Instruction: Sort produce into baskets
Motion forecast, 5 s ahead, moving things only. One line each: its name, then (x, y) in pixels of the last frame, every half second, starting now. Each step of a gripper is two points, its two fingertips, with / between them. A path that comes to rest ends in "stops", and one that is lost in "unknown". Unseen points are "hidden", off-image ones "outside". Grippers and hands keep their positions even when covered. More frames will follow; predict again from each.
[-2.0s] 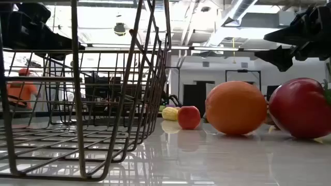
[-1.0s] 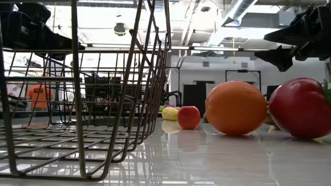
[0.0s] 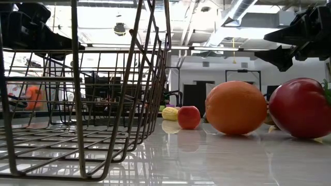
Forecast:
robot's left gripper: (84, 48)/(81, 46) (84, 48)/(81, 46) (84, 48)/(81, 46) (84, 48)/(81, 46) (84, 48)/(81, 46) (84, 48)/(81, 46) (84, 48)/(81, 46) (84, 48)/(81, 46) (84, 47)/(81, 46) (84, 43)/(81, 39) (84, 42)/(81, 38)

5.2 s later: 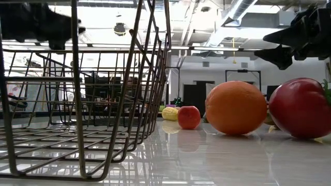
robot's left gripper: (84, 27)/(81, 21) (78, 3)/outside outside outside (80, 7)/(78, 1) (88, 11)/(89, 5) (91, 6)/(92, 1) (90, 3)/outside (90, 3)/(92, 0) stops
robot's right gripper: (262, 38)/(254, 54) (263, 23)/(254, 48) (256, 32)/(255, 53) (258, 28)/(254, 50) (246, 51)/(248, 63) (234, 77)/(235, 78) (243, 99)/(252, 95) (256, 101)/(265, 100) (277, 99)/(277, 97) (281, 89)/(262, 92) (278, 97)/(259, 96)

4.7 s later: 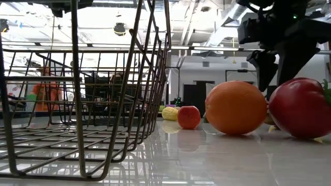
purple eggplant: (272, 115) (272, 115) (271, 115) (247, 84) (193, 89) (169, 111) (170, 115) stops
green vegetable: (212, 116) (212, 116) (212, 116) (212, 116) (212, 116) (212, 116) (212, 116) (211, 114) (210, 103) (188, 102) (150, 108)
robot's right gripper: (278, 89)/(260, 92) (282, 101)/(260, 98) (291, 132)/(267, 124) (249, 90)/(243, 89) (158, 12)/(161, 17) (181, 60)/(183, 61) (220, 99)/(212, 95) (224, 120)/(209, 112) (219, 112)/(214, 110) (184, 59)/(181, 55) (151, 47)/(151, 45)

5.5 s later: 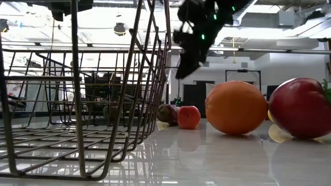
green vegetable: (113, 113) (113, 113) (113, 113) (113, 113) (112, 113) (104, 113) (99, 113) stops
yellow corn cob: hidden hidden hidden hidden (154, 47) (139, 103) (129, 114) stops
robot's right gripper: (175, 79)/(181, 80) (170, 109)/(177, 108) (175, 118)/(178, 117) (193, 77)/(196, 76) (149, 44)/(153, 48) (176, 63)/(183, 66) (175, 99)/(181, 101) (174, 108)/(180, 107) (169, 102)/(176, 102) (169, 114)/(175, 114) (176, 117)/(180, 117)

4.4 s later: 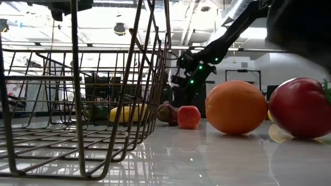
purple eggplant: (170, 115) (170, 115) (170, 115) (170, 115) (170, 115) (170, 115) (172, 115) (174, 115) (194, 103) (177, 47) (141, 41)
white radish: hidden hidden (191, 100) (145, 37) (99, 92) (81, 114) stops
orange carrot: (189, 117) (189, 117) (189, 117) (189, 117) (189, 117) (189, 117) (192, 117) (196, 116) (199, 116) (210, 118) (212, 118)
robot's left gripper: (91, 7)/(92, 3) (91, 8)/(92, 4) (91, 9)/(92, 6) (91, 9)/(92, 5) (91, 11)/(92, 8) (91, 13)/(92, 9) (92, 12)/(93, 7) (92, 13)/(93, 9) (92, 12)/(93, 8) (92, 5)/outside (103, 2)/outside
robot's right gripper: (170, 111)/(176, 111) (174, 116)/(179, 116) (179, 101)/(183, 103) (135, 41)/(138, 47) (151, 46)/(153, 53) (190, 84)/(185, 87) (180, 114)/(173, 114) (192, 125)/(185, 123) (207, 111)/(204, 110) (187, 50)/(187, 51) (148, 50)/(150, 52)

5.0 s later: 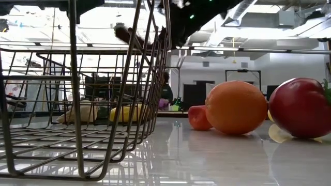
purple eggplant: (141, 41) (119, 85) (106, 112) (106, 112) (106, 112) (106, 112) (106, 112) (106, 112) (106, 112) (106, 112) hidden
yellow corn cob: (129, 114) (125, 114) (122, 114) stops
round orange: (236, 108) (236, 108) (236, 108) (236, 108) (236, 108) (236, 108) (235, 108) (235, 108) (227, 75) (196, 22) (162, 50)
red tomato: (302, 108) (302, 108) (302, 108) (302, 108) (302, 108) (302, 108) (302, 108) (302, 108) (308, 108) (290, 108) (290, 109)
robot's left gripper: (103, 2)/outside (104, 5)/outside (105, 12)/(104, 5) stops
robot's right gripper: (148, 50)/(150, 52) (156, 49)/(160, 53) (197, 75)/(197, 77) (212, 83)/(205, 89) (221, 49)/(212, 60) (238, 53)/(222, 71) (236, 93)/(223, 95) (239, 116)/(227, 110) (225, 73)/(217, 75) (193, 10)/(190, 28) outside

